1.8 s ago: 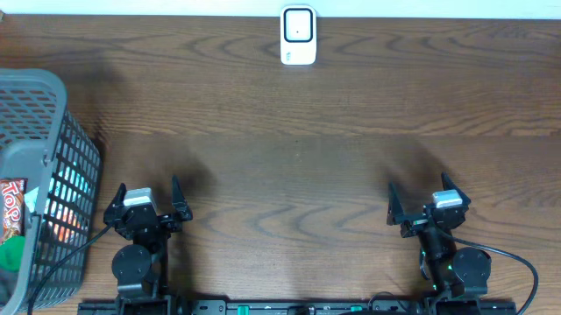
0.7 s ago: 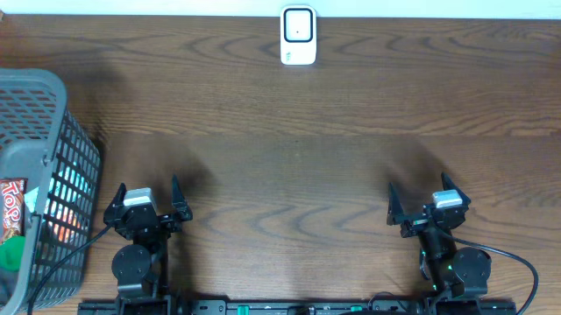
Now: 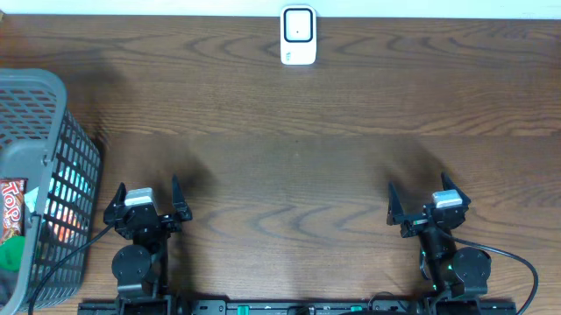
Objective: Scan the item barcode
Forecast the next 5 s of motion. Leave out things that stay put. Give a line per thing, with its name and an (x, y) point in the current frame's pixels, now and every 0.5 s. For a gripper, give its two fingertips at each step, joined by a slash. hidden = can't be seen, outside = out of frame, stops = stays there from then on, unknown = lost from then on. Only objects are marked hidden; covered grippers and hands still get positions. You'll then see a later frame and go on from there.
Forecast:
robot's left gripper: (125, 185)/(173, 177) (134, 182)/(181, 178) (139, 183)/(186, 180) (160, 154)/(209, 169) (154, 128)/(204, 145) outside/(21, 103) outside outside (4, 280)/(14, 231) (9, 283)/(15, 236) (18, 281)/(23, 236)

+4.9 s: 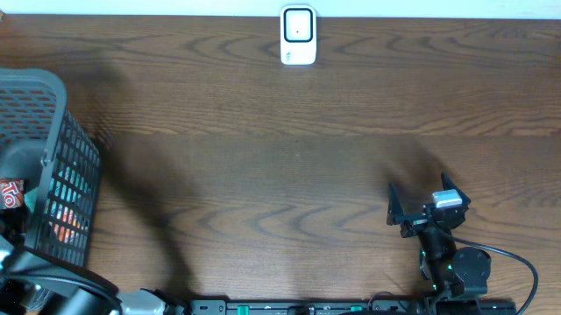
white jar with green lid: hidden hidden hidden hidden (103, 86) (166, 106) (241, 133) (263, 153) (264, 160) stops
robot's left gripper: (15, 281)/(20, 235) (29, 278)/(34, 242) (27, 276)/(31, 245) outside (55, 103)/(68, 80) (190, 118)/(215, 101) (230, 139)/(259, 130) (252, 158)/(280, 156) (248, 167)/(275, 166) (241, 169)/(279, 169) (142, 103)/(200, 91)

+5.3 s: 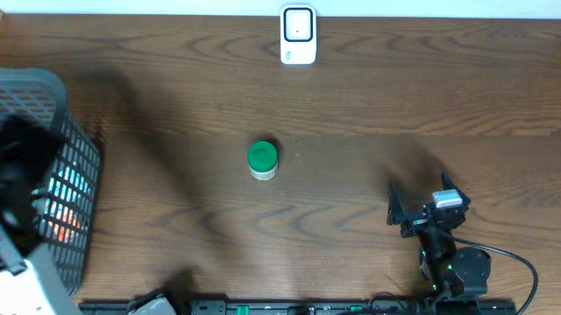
small orange packet: (63, 221) (63, 221) (63, 221) (68, 221) (73, 223) (62, 217) (17, 161) (87, 112) (277, 97) (338, 134) (340, 157)
light teal wipes pack: (56, 192) (56, 192) (56, 192) (62, 192) (69, 193) stops
red candy bar: hidden (11, 218) (11, 218) (16, 218) (22, 217) stops
robot's left gripper: outside/(35, 134) outside (28, 234)/(52, 192) (50, 239)/(82, 203) (65, 251)/(93, 216) (70, 244)/(86, 224) outside/(0, 140) (86, 101)/(105, 81) (274, 98)/(303, 106) (328, 134)/(344, 151) (326, 154)/(342, 172)

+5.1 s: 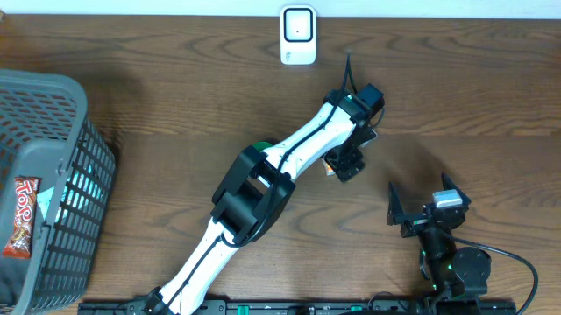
light teal wipes pack: (70, 193) hidden (70, 193) (70, 193) (70, 193) (70, 193) (47, 167) (38, 157) (48, 171) (58, 184) (63, 188)
robot's left gripper: (321, 151)/(344, 178) (265, 43)/(311, 78) outside (29, 228)/(23, 182) (54, 227)/(39, 188) (63, 217)/(51, 186) (57, 185)/(54, 168) outside (85, 120)/(98, 90) outside outside/(20, 134)

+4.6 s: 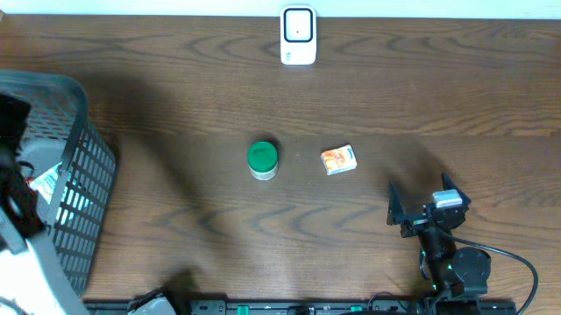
light teal wipes pack: (60, 187) (63, 188) (66, 189) (67, 190) (69, 192) hidden (133, 103) (224, 116) (301, 141) (305, 156) (301, 159)
robot's left gripper: outside outside/(31, 141) (30, 201)/(66, 171) (44, 203)/(78, 174) (61, 194)/(79, 178) outside/(2, 131) (19, 88)/(43, 72) (218, 111)/(236, 107) (304, 130)/(323, 129) (290, 149)/(321, 149) (195, 27)/(256, 26)

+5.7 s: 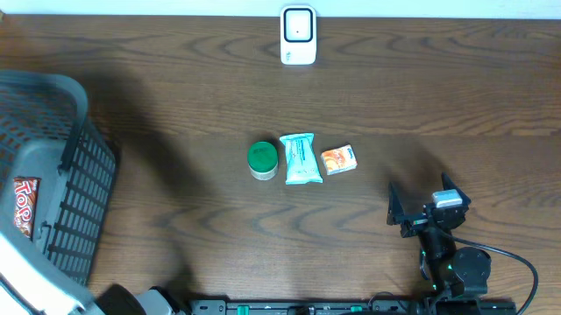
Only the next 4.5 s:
red candy bar: (23, 217) (23, 217) (23, 217) (23, 217) (79, 165) (135, 113) (230, 110) (323, 139) (370, 156) (372, 202)
robot's left gripper: outside outside/(31, 172) outside/(41, 194) (37, 204)/(43, 200) outside (83, 65)/(86, 64) (268, 112)/(270, 112) (330, 138)/(331, 138) (375, 159)/(373, 163) (371, 101)/(365, 123)

